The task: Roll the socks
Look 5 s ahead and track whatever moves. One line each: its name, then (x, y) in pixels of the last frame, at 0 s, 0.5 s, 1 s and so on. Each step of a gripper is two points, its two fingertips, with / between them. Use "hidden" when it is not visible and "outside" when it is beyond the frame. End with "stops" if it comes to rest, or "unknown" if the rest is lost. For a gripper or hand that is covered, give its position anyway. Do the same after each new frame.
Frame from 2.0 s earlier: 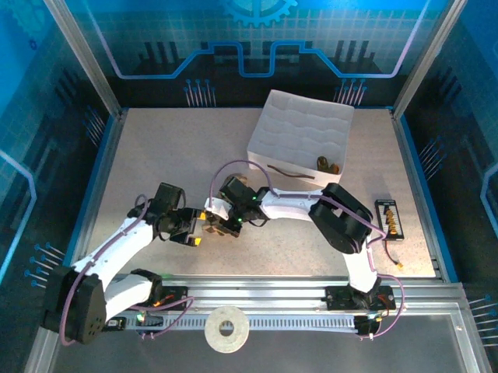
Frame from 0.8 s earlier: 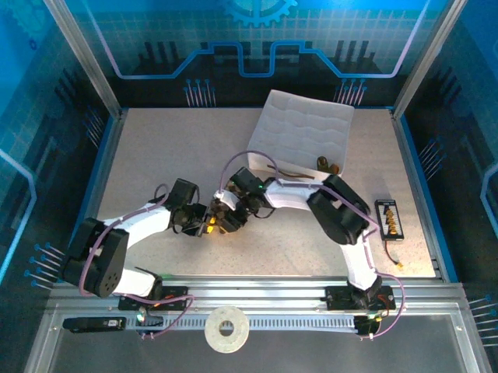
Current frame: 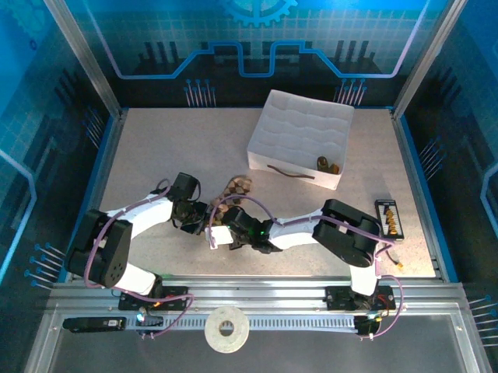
brown checkered socks: (229, 202) (227, 205) (229, 206) (230, 207) (231, 210) (232, 213) stops
robot's left gripper: (210, 227)/(211, 225) (196, 233)/(204, 217) (202, 233)/(208, 216) (212, 231)/(216, 223) (212, 236)/(213, 235) (210, 239)/(211, 238) (210, 239)/(211, 238) (203, 235)/(212, 216) (212, 230)/(219, 215) (220, 222)/(220, 221) (209, 239)/(210, 238)
robot's right gripper: (223, 232)/(223, 224) (223, 229)/(223, 228) (224, 226)/(224, 226) (226, 229)/(226, 229) (234, 252)/(236, 236) (225, 247)/(223, 234) (222, 240)/(222, 239) (228, 231)/(228, 230) (232, 226)/(232, 226) (232, 226)/(233, 225) (228, 251)/(230, 233)

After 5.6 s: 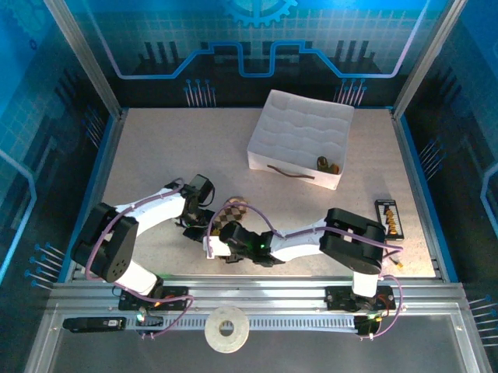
brown checkered socks: (229, 218) (224, 215) (225, 214) (228, 214) (228, 220) (225, 228) (226, 225) (224, 223) (222, 222) (226, 220) (230, 219)
robot's left gripper: (211, 239)/(212, 238) (202, 242)/(212, 226) (196, 232)/(206, 211) (211, 228)/(220, 214) (218, 222)/(219, 221) (209, 244)/(210, 242) (211, 243)/(212, 241) (209, 239)/(211, 236) (200, 234)/(208, 210) (209, 234)/(218, 218) (218, 230)/(227, 219)
robot's right gripper: (221, 247)/(221, 235) (220, 235)/(220, 235) (226, 229)/(226, 228) (228, 223)/(228, 223) (228, 224)/(229, 223) (229, 253)/(230, 235) (220, 251)/(221, 237) (220, 238)/(220, 236) (223, 234)/(224, 233) (230, 228)/(231, 227) (232, 226)/(233, 225)

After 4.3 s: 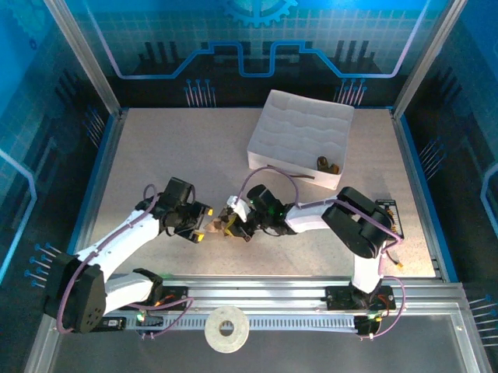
brown checkered socks: (225, 221) (229, 219) (231, 219) (222, 232) (220, 232) (220, 231) (218, 231) (217, 227) (221, 224) (226, 223) (226, 224)
robot's left gripper: (202, 233)/(210, 215) (214, 233)/(223, 220) (221, 225)/(222, 224) (208, 245)/(210, 242) (210, 244)/(212, 241) (210, 243)/(212, 241) (209, 243)/(211, 240) (201, 238)/(213, 218) (203, 228)/(213, 212) (218, 227)/(224, 220) (217, 231)/(218, 230)
robot's right gripper: (229, 230)/(230, 229) (232, 227)/(232, 226) (232, 225)/(232, 224) (230, 241)/(233, 229) (224, 251)/(228, 235) (221, 251)/(224, 238) (220, 244)/(221, 242) (224, 234)/(224, 234) (228, 229)/(228, 228) (233, 226)/(233, 225) (235, 243)/(239, 230)

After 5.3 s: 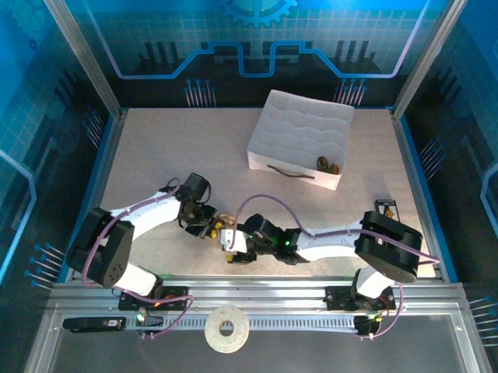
brown checkered socks: (224, 226) (222, 225) (219, 223) (220, 222) (223, 222) (224, 223) (224, 214) (224, 191) (226, 187) (228, 183) (230, 179)
robot's left gripper: (215, 233)/(216, 231) (215, 232)/(217, 230) (200, 241)/(212, 216) (203, 229)/(210, 211) (215, 234)/(223, 217) (221, 225)/(225, 218) (217, 225)/(221, 219) (225, 193)/(227, 186) (231, 183)/(231, 176) stops
robot's right gripper: (228, 253)/(231, 233) (223, 238)/(224, 228) (224, 229)/(224, 228) (226, 225)/(227, 224) (230, 221)/(230, 221) (233, 220)/(238, 218) (246, 219)/(257, 219) (235, 194)/(248, 207) (226, 172)/(231, 192) (234, 167)/(239, 187) (233, 170)/(237, 184)

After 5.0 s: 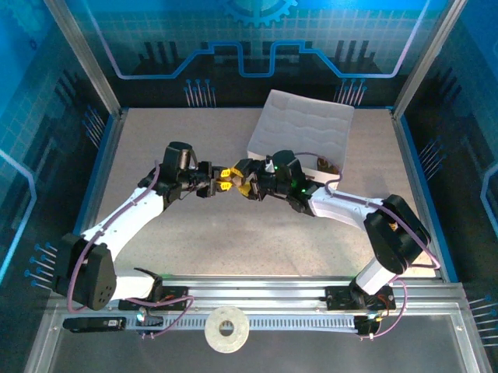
brown checkered socks: (230, 179) (229, 179) (257, 166) (291, 160) (310, 160) (308, 163) stops
robot's left gripper: (231, 181)/(231, 175) (230, 181)/(230, 176) (225, 188)/(231, 159) (199, 155)/(215, 142) (188, 161)/(206, 157) (188, 161)/(206, 157) (189, 161)/(207, 156) (190, 161)/(208, 156) (162, 181)/(188, 167) (136, 209)/(166, 201) (150, 189)/(176, 183)
robot's right gripper: (233, 170)/(237, 184) (234, 173)/(237, 178) (252, 162)/(257, 165) (309, 148)/(316, 149) (305, 149)/(311, 149) (303, 159)/(309, 159) (305, 168)/(313, 168) (304, 153)/(329, 154) (342, 158)/(376, 163) (334, 196)/(363, 194) (323, 181)/(350, 177)

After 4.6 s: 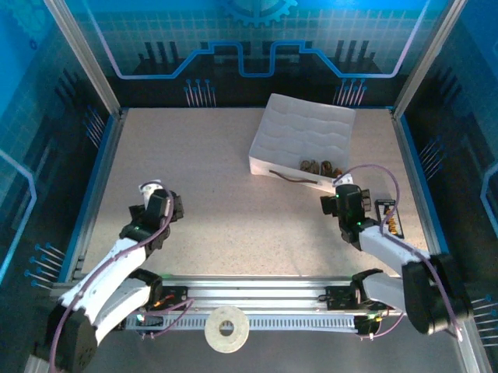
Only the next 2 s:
olive brown rolled socks: (331, 170) (331, 166) (330, 160) stops
robot's left gripper: (141, 206)/(171, 200) (150, 186)/(176, 179) (144, 182)/(170, 175) (150, 176)/(175, 171) (158, 169)/(184, 167)
robot's right gripper: (331, 196)/(359, 192) (322, 187)/(348, 183) (324, 172)/(351, 170) stops

